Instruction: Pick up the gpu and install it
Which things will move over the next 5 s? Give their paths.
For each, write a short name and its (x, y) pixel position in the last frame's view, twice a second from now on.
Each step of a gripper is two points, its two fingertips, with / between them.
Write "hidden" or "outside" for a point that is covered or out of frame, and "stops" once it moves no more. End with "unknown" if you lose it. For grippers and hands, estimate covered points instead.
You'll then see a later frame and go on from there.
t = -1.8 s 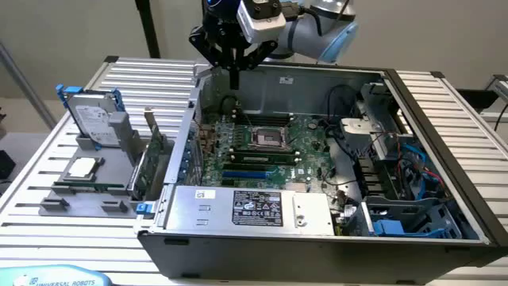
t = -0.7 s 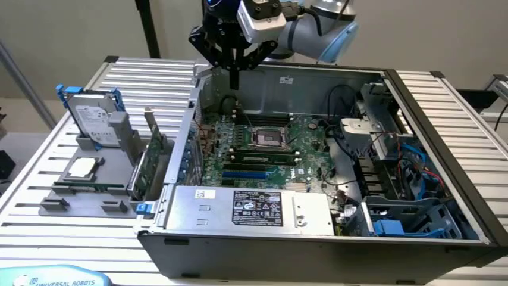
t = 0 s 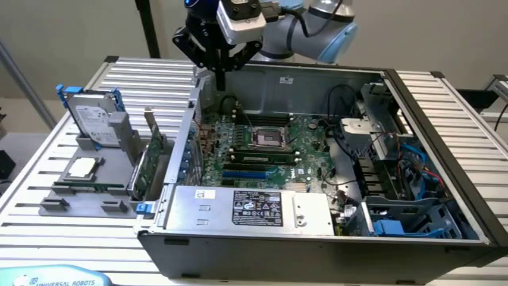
gripper: (222, 88)/(222, 88) (208, 90)/(208, 90) (194, 92)/(193, 92) (179, 94)/(179, 94) (165, 96)/(164, 96) (150, 97)/(150, 97) (136, 98)/(135, 98) (122, 99)/(121, 99) stops

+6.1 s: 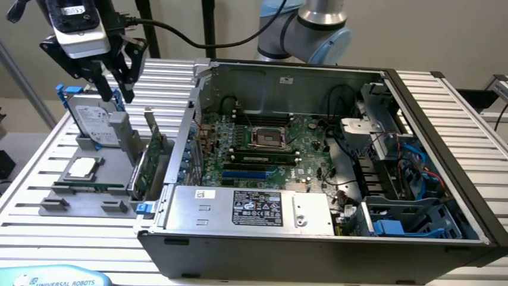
gripper: (130, 101)/(110, 100) (132, 105)/(112, 104) (133, 110)/(114, 109) (135, 115)/(116, 114) (136, 119)/(117, 118) (138, 123)/(120, 123) (141, 127)/(122, 126) (142, 131)/(124, 130) (144, 135)/(126, 134) (145, 139)/(128, 139) (146, 143)/(129, 143)

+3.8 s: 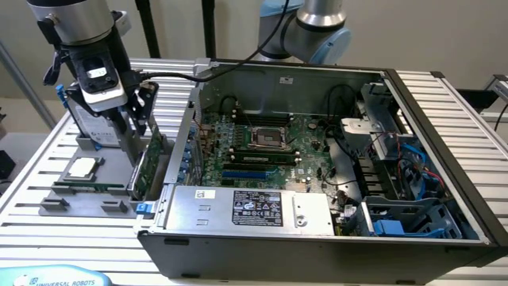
gripper: (143, 133)/(125, 132) (145, 137)/(127, 137) (146, 142)/(128, 141) (147, 145)/(129, 145) (147, 148)/(130, 148) (149, 151)/(132, 151) (149, 154)/(132, 154) (150, 157)/(134, 157) stops

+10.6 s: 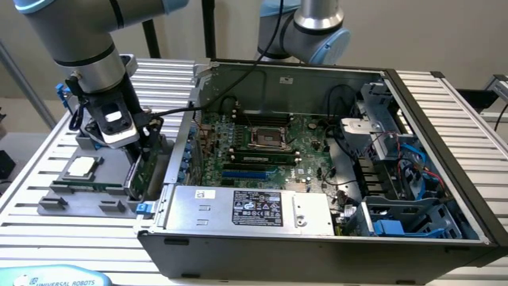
green graphics card: (144, 161) (144, 160) (143, 158) (142, 156) (140, 152) (138, 146) (136, 140) (133, 134) (134, 127) (136, 119) (138, 110)
gripper: (147, 158)/(139, 158) (147, 157)/(139, 157) (146, 155)/(138, 155) (146, 153)/(137, 153) (144, 150)/(136, 150) (142, 144)/(134, 144) (139, 135)/(130, 135) (137, 126)/(128, 126) (137, 117)/(128, 118) (139, 108)/(130, 108) (142, 97)/(132, 97)

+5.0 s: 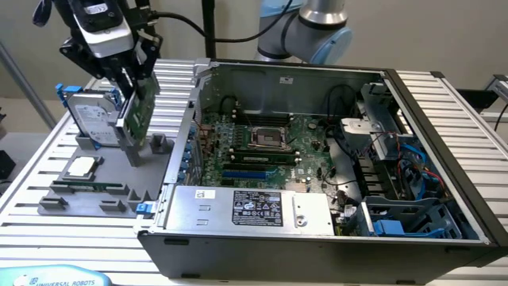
green graphics card: (138, 110) (143, 95) (152, 85) (163, 78) (175, 74) (191, 76) (207, 79) (222, 81) (238, 83) (254, 85) (264, 87)
gripper: (142, 97)/(132, 97) (145, 84)/(135, 85) (155, 72)/(144, 72) (167, 61)/(156, 62) (181, 58)/(170, 58) (197, 58)/(185, 58) (213, 58)/(201, 59) (228, 61)/(216, 61) (243, 65)/(232, 65) (258, 69)/(247, 69) (272, 73)/(261, 73)

